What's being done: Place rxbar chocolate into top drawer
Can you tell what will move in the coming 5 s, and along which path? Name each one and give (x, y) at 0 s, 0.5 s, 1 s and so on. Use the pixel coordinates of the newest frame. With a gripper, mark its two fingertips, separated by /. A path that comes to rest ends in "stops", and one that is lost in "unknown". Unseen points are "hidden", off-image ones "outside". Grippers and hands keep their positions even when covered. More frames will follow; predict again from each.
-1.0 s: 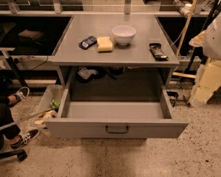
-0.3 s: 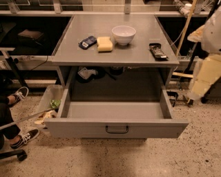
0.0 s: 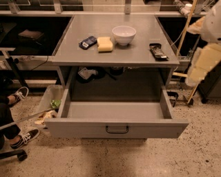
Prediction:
black chocolate rxbar: (158, 52) (158, 52) (158, 52) (158, 52) (158, 52) (158, 52) (158, 52) (158, 52) (158, 54) (163, 52) (177, 44)
robot gripper: (189, 84)/(188, 30) (186, 67)/(188, 19) (186, 54)/(192, 11) (181, 55)/(187, 14) (166, 58)/(172, 24) (157, 62)/(162, 35) (153, 66)/(161, 43) (152, 65)/(159, 44) (151, 63)/(155, 48) (155, 59)/(159, 46) (167, 49)/(173, 37)

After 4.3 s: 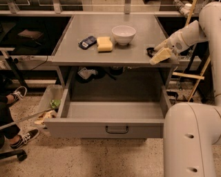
black chocolate rxbar: (158, 55) (172, 47) (186, 39) (206, 28) (207, 29) (189, 39) (163, 56) (134, 78) (126, 87) (135, 96) (142, 103)
robot gripper: (151, 63)/(155, 49) (163, 53)/(168, 40) (175, 43)/(182, 31) (194, 29)/(202, 18) (193, 31)/(204, 15) (175, 41)/(184, 25) (152, 58)/(158, 44) (125, 80)/(128, 67) (119, 90)/(121, 77) (127, 98)/(129, 86) (135, 105)/(137, 94)

